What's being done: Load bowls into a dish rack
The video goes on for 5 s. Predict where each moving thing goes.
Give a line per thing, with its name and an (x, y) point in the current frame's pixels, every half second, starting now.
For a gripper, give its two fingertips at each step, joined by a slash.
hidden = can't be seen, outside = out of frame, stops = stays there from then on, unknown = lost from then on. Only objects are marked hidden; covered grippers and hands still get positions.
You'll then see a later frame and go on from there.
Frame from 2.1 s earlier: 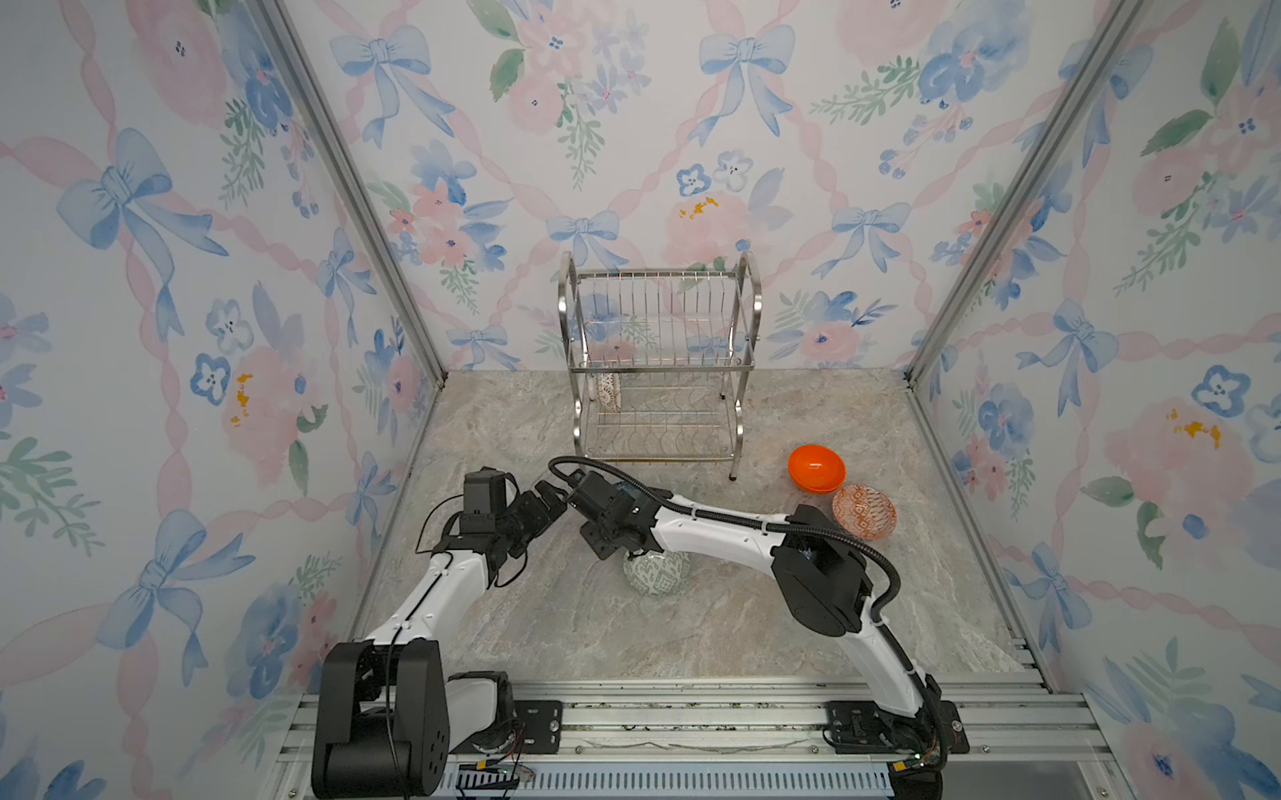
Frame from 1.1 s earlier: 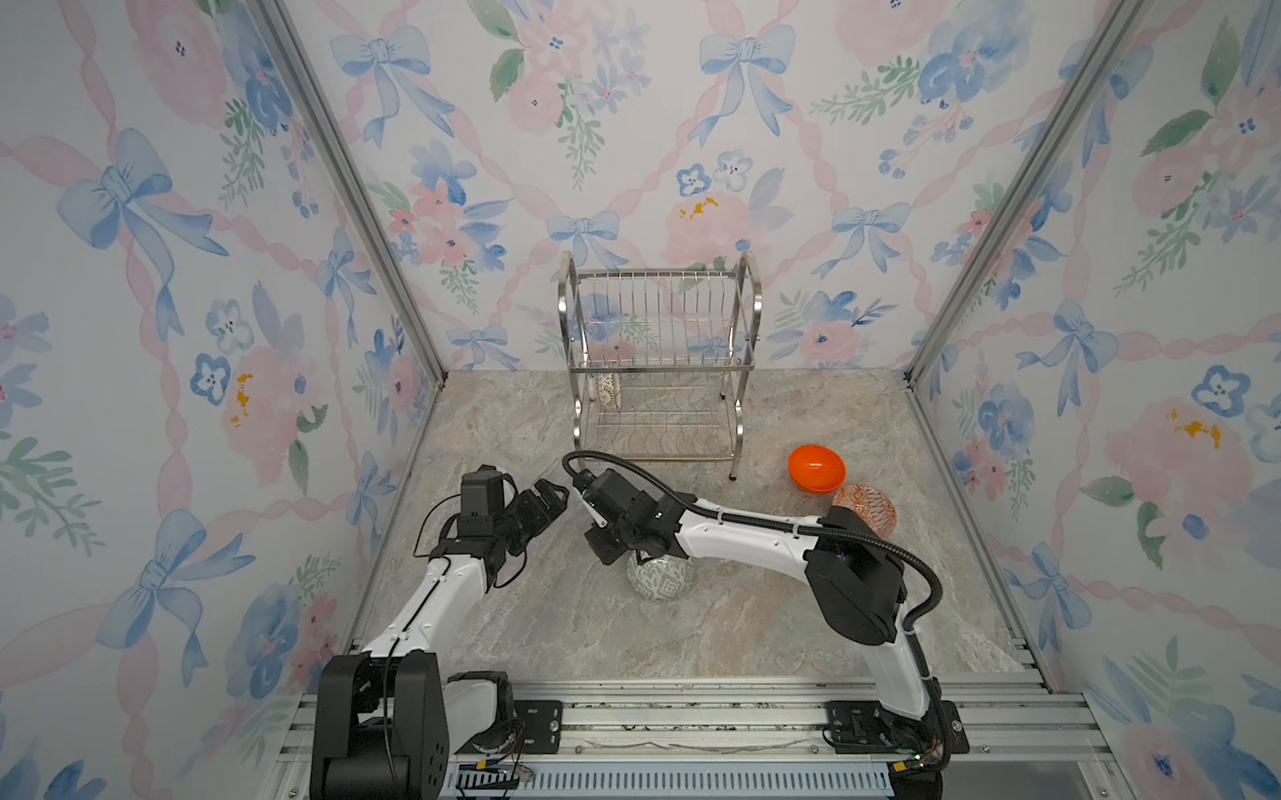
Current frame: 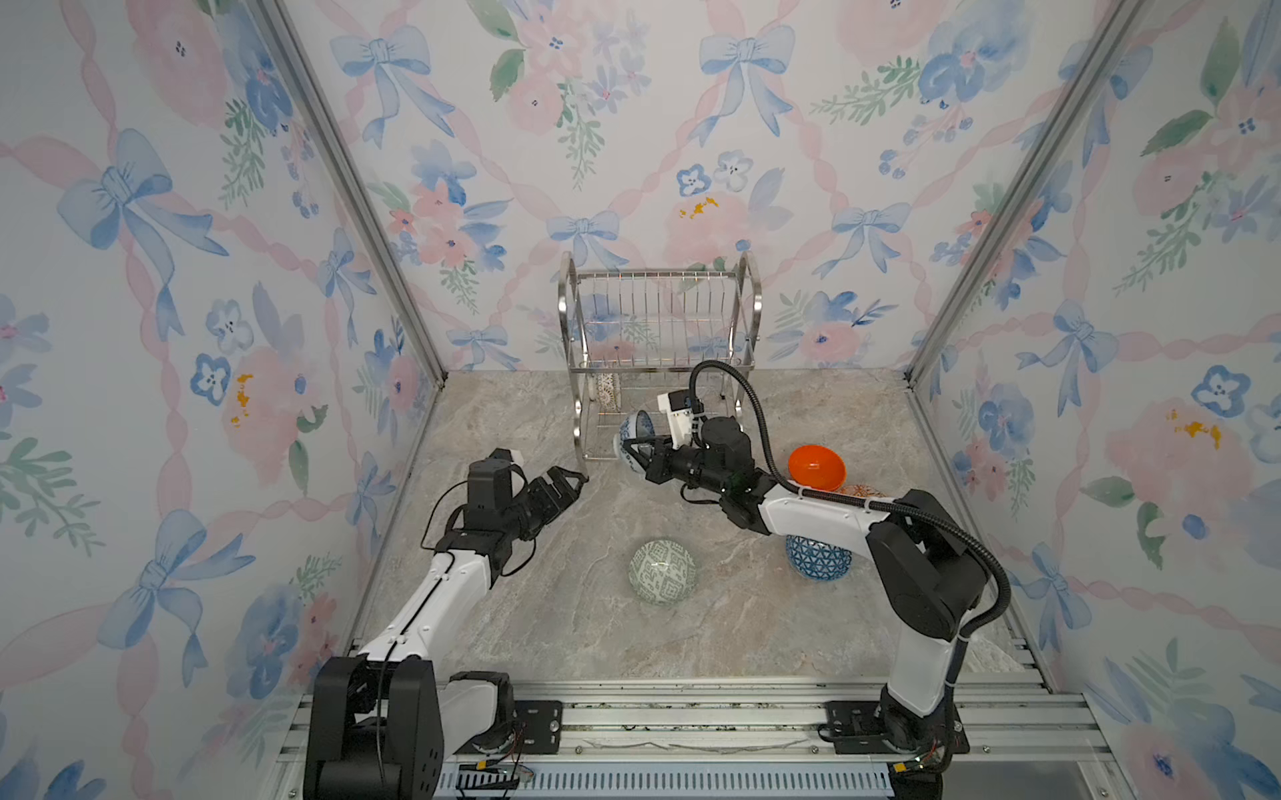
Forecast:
blue and white floral bowl: (638, 442) (636, 433) (635, 423) (634, 412) (634, 406) (633, 401) (633, 395) stops
robot's left gripper: (554, 507)/(583, 478) (560, 499)/(590, 472) (563, 494)/(593, 466) (564, 481)/(594, 454) (565, 477)/(595, 450) stops
robot's right gripper: (623, 444)/(625, 444) (628, 429)/(629, 429) (627, 418)/(628, 418) (625, 404)/(626, 404) (628, 394)/(629, 394) (627, 387)/(628, 387) (625, 383)/(626, 384) (623, 380)/(624, 381) (624, 382)/(627, 383) (630, 388)/(633, 389) (634, 395)/(640, 397)

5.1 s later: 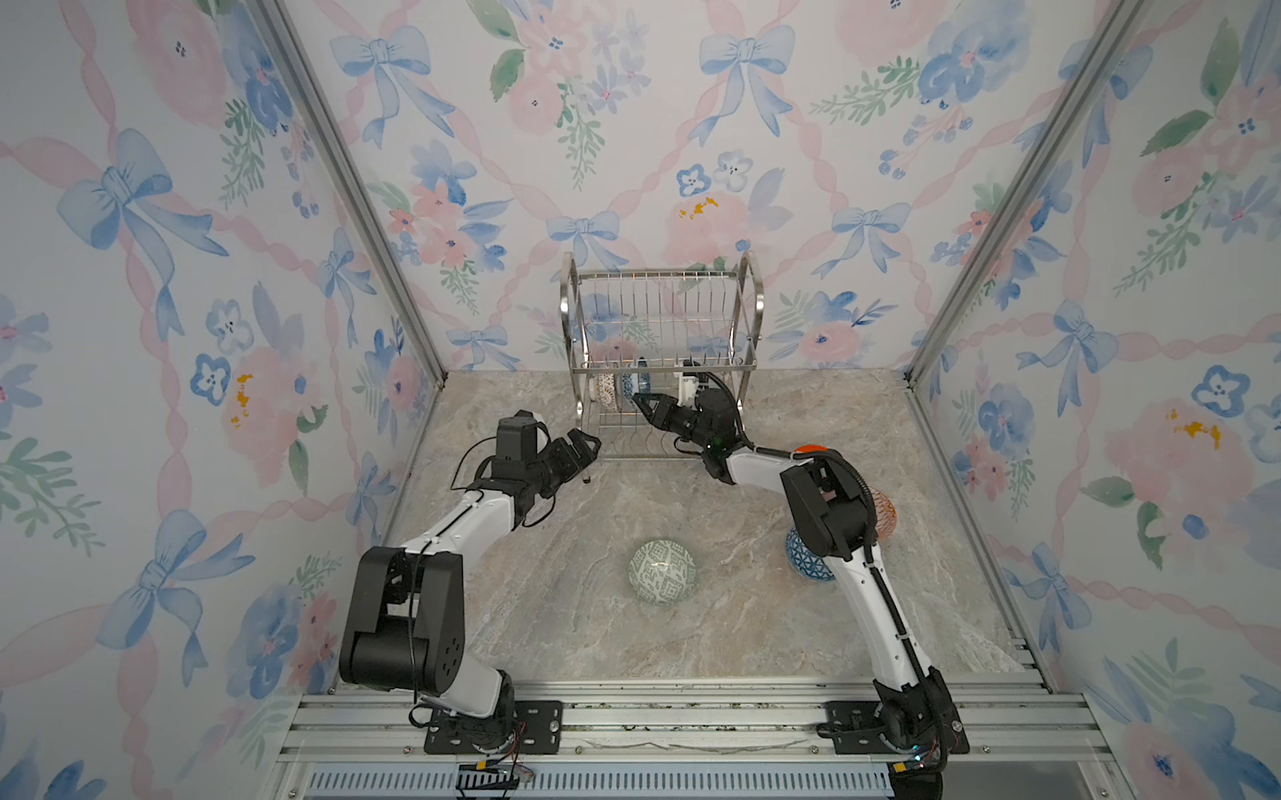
robot's left gripper: (569, 469)/(599, 443) (570, 469)/(600, 443) (569, 471)/(600, 445) (567, 476)/(598, 450) (568, 492)/(600, 466) (572, 490)/(605, 466) (574, 493)/(608, 469) stops
robot's right gripper: (635, 395)/(641, 397) (641, 394)/(648, 396) (639, 406)/(649, 409) (633, 426)/(648, 429) (638, 431)/(670, 425) (711, 450)/(753, 448) (726, 443)/(762, 443) (727, 435)/(745, 434) (731, 433)/(738, 432) (735, 437)/(740, 436) (745, 438)/(750, 437)

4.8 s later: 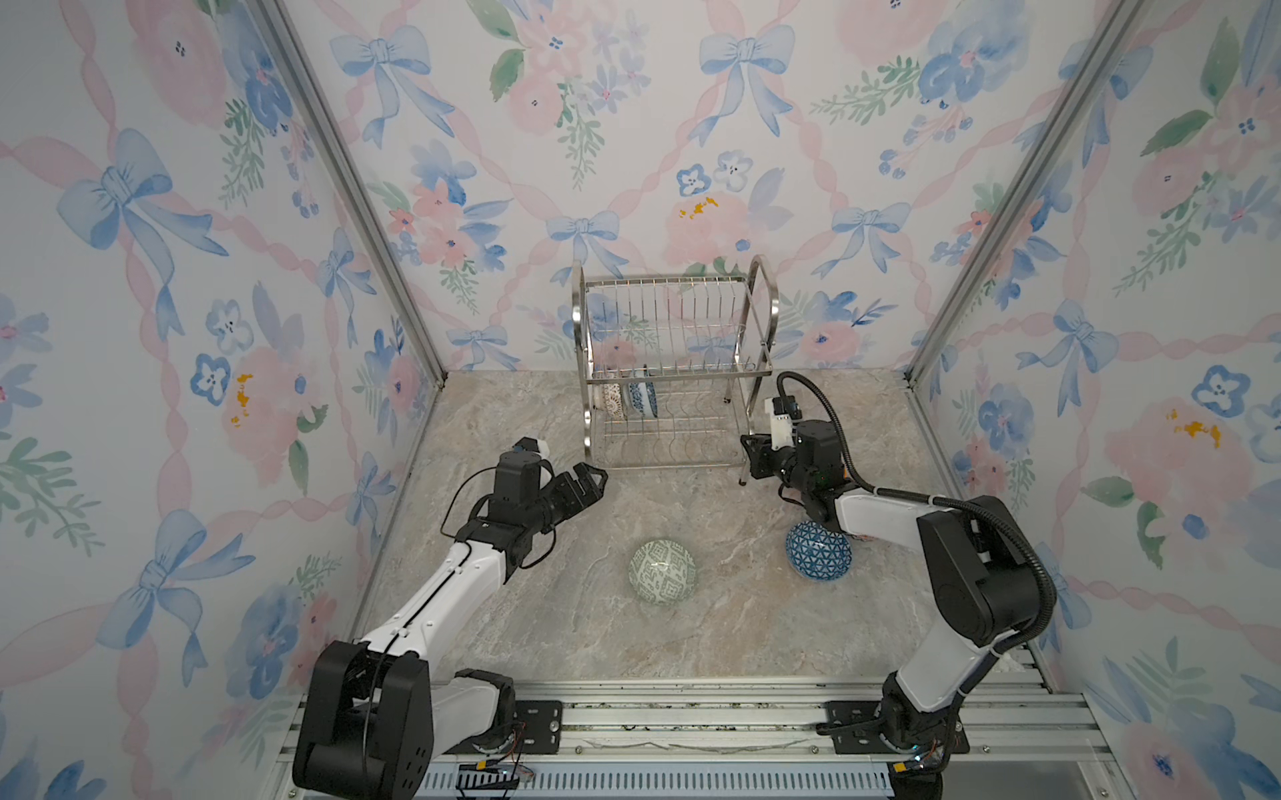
green patterned bowl: (660, 570) (660, 570) (660, 570) (660, 570) (661, 570) (663, 572) (681, 535) (695, 526) (695, 526) (695, 526) hidden
robot's left gripper: (571, 499)/(606, 475) (575, 501)/(610, 478) (578, 540)/(615, 519) (599, 571)/(640, 558) (615, 578)/(640, 575) (635, 570)/(641, 569) (657, 537)/(659, 537) (668, 528)/(670, 528) (657, 521)/(677, 520) (609, 497)/(657, 489) (573, 528)/(620, 514)
robot's right gripper: (743, 438)/(748, 437) (738, 436)/(759, 434) (715, 448)/(758, 440) (741, 469)/(790, 466) (741, 492)/(790, 485) (737, 492)/(786, 485) (729, 494)/(776, 487) (721, 498)/(767, 489) (717, 501)/(762, 491) (687, 526)/(731, 507) (649, 551)/(687, 527)

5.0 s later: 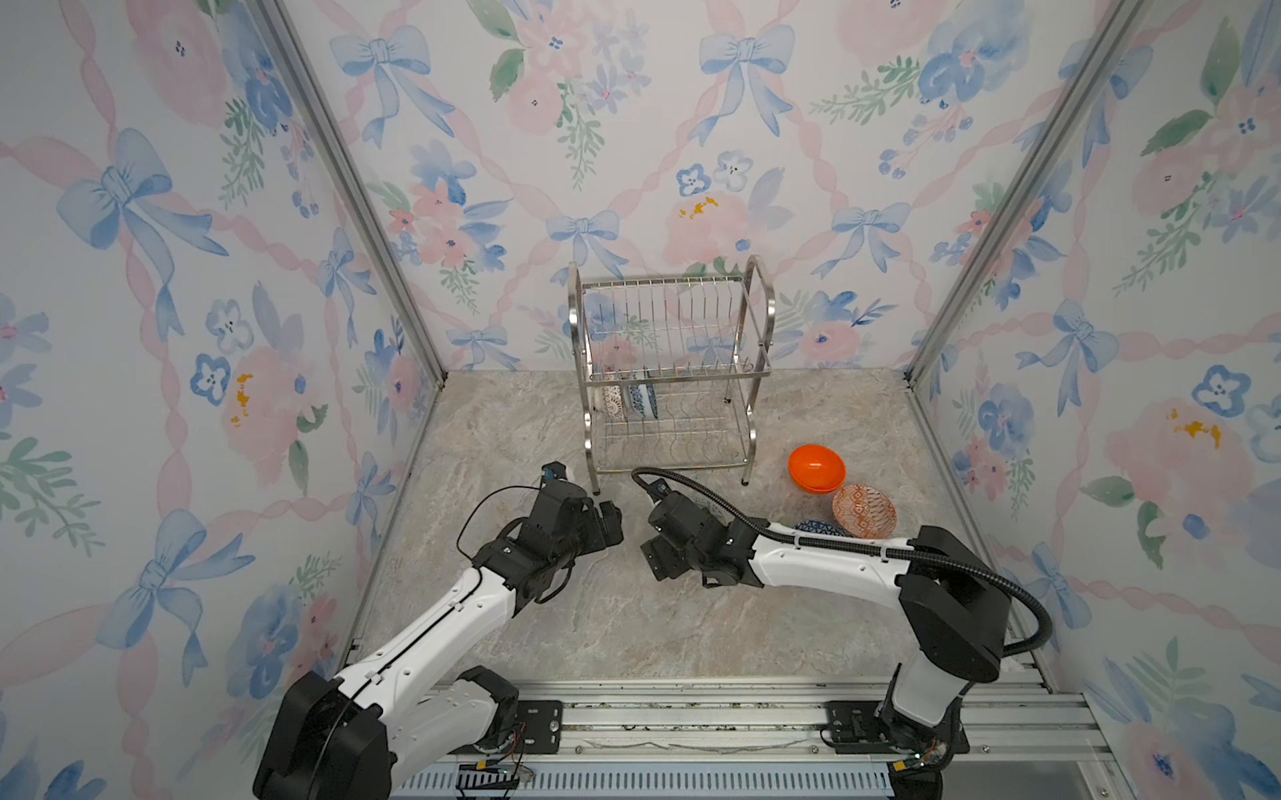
green patterned bowl: hidden hidden hidden hidden (671, 512) (662, 494) (662, 468) (667, 440) (669, 423) (669, 410) (667, 405)
robot's left gripper: (573, 528)/(620, 514) (578, 540)/(623, 524) (582, 534)/(626, 519) (582, 532)/(626, 517) (581, 532)/(624, 517) (581, 531)/(623, 516) (584, 523)/(628, 509) (591, 514)/(635, 502) (595, 509)/(640, 498) (598, 499)/(643, 489) (596, 496)/(641, 486)
robot's right gripper: (649, 551)/(687, 527) (662, 552)/(683, 539) (665, 544)/(671, 540) (661, 543)/(663, 542) (654, 524)/(656, 523) (650, 503)/(651, 503) (667, 463)/(668, 463) (673, 429)/(674, 429) (673, 416)/(673, 416) (672, 403)/(673, 403) (671, 397)/(671, 398)

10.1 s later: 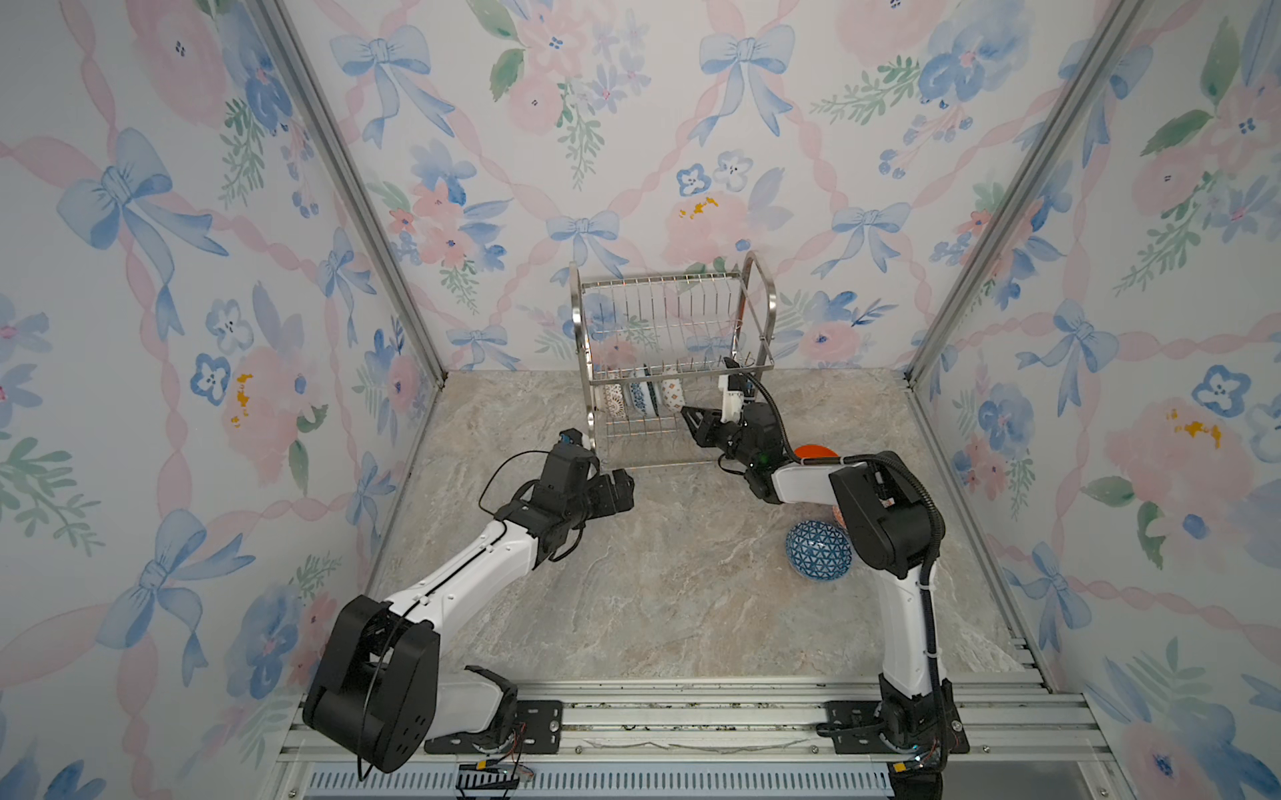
dark blue patterned bowl: (819, 550) (819, 550) (819, 550) (819, 550) (819, 550) (819, 550) (819, 550) (819, 550) (805, 545) (751, 537) (676, 526)
robot's left gripper: (587, 493)/(632, 483) (586, 497)/(631, 487) (584, 504)/(629, 493) (593, 507)/(638, 498) (621, 502)/(667, 497) (651, 503)/(699, 503) (673, 512)/(721, 517) (680, 515)/(728, 523) (678, 511)/(726, 518) (648, 510)/(696, 512) (618, 524)/(665, 521)
robot's right gripper: (681, 410)/(688, 410) (676, 422)/(684, 422) (673, 424)/(686, 420) (694, 437)/(715, 429) (761, 439)/(810, 441) (839, 483)/(891, 507) (831, 541)/(875, 565) (824, 550)/(848, 564) (827, 555)/(835, 559) (766, 537)/(769, 537) (697, 527)/(700, 527)

